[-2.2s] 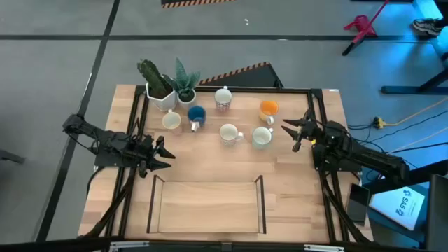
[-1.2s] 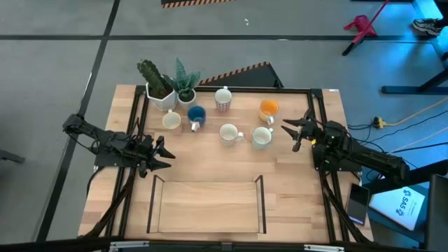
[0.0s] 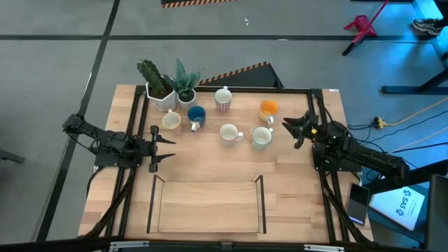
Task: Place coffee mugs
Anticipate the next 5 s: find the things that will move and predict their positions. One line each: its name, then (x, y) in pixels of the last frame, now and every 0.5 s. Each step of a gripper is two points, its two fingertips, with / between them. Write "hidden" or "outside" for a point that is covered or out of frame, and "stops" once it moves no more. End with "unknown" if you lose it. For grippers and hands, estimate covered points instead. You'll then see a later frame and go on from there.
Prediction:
cream mug: (172, 122) (172, 122) (172, 122) (172, 122) (172, 122) hidden hidden hidden (191, 139) hidden hidden
robot's left gripper: (176, 145)/(176, 154) (175, 150)/(172, 160) (174, 148)/(170, 155) (166, 125)/(162, 131) (173, 123)/(177, 131) (173, 125)/(176, 133) (174, 125)/(176, 132) (174, 133)/(174, 133) (188, 137)/(188, 137) (195, 179)/(195, 180) (181, 219)/(181, 220)

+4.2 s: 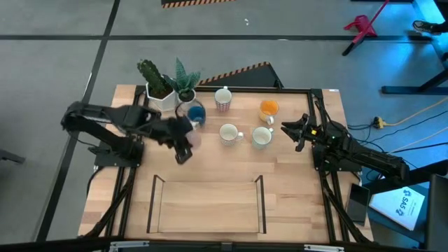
cream mug: (191, 139) hidden hidden hidden hidden hidden hidden hidden hidden hidden (169, 218)
robot's left gripper: (193, 147)/(194, 147) (191, 198)/(191, 198) (181, 226)/(181, 226) (180, 228)/(180, 228) (178, 228)/(179, 228) (179, 228)/(179, 229) (177, 228)/(178, 231) (175, 228)/(178, 236) (175, 226)/(177, 234) (187, 206)/(188, 215) (210, 122)/(213, 129)

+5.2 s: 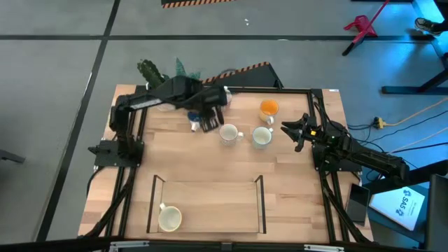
blue mug with white handle: (197, 117) (197, 117) (197, 117) (197, 118) (197, 125) (207, 174) (209, 216) hidden hidden hidden hidden
robot's left gripper: (208, 106)/(211, 113) (207, 112)/(210, 118) (205, 119)/(208, 124) (205, 122)/(206, 123) (204, 131)/(204, 131) (206, 185)/(206, 185) (201, 225)/(201, 225) (198, 216)/(198, 216) (194, 216)/(194, 216) (195, 219)/(195, 219) (195, 220)/(195, 220)

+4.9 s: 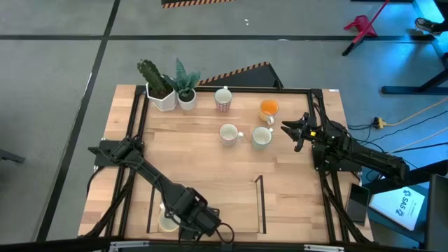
robot's left gripper: (195, 220)/(195, 220) (194, 221)/(194, 221) (195, 221)/(194, 221) (197, 221)/(193, 220) (197, 220)/(190, 219) (202, 215)/(196, 214) (222, 175)/(216, 179) (238, 128)/(237, 135) (232, 136)/(231, 142) (228, 138)/(228, 144) (228, 142)/(228, 143)

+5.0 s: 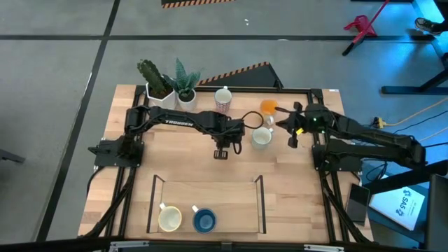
white patterned mug: hidden hidden (175, 178) (171, 182) (170, 185) stops
robot's left gripper: (228, 142)/(228, 143) (218, 149)/(218, 149) (189, 178)/(189, 178) (176, 195)/(176, 195) (178, 196)/(178, 197) (179, 196)/(179, 196) (178, 193)/(181, 198) (177, 192)/(181, 198) (198, 164)/(200, 171) (250, 127)/(251, 134) (259, 137)/(258, 143)

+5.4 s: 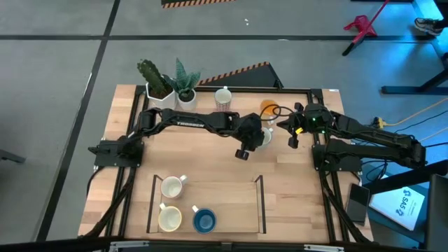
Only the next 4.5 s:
pale green mug: (262, 137) (260, 136) (258, 134) (255, 132) hidden (243, 112) (237, 118) (235, 133) (237, 163) (240, 193)
orange mug with white handle: (268, 111) (268, 111) (268, 111) (268, 111) (268, 111) (263, 113) (250, 119) (242, 122) stops
robot's left gripper: (260, 141)/(258, 146) (259, 142)/(257, 148) (257, 142)/(257, 143) (255, 137)/(255, 138) (250, 127)/(250, 128) (245, 121)/(245, 122) (240, 127)/(241, 128) (230, 148)/(231, 149) (228, 185)/(228, 186) (238, 209)/(237, 210)
robot's right gripper: (277, 125)/(277, 125) (277, 125)/(277, 125) (281, 117)/(282, 117) (282, 119)/(282, 119) (292, 103)/(292, 103) (280, 104)/(280, 104) (260, 116)/(260, 116) (254, 129)/(254, 129) (268, 108)/(268, 108) (276, 109)/(276, 109)

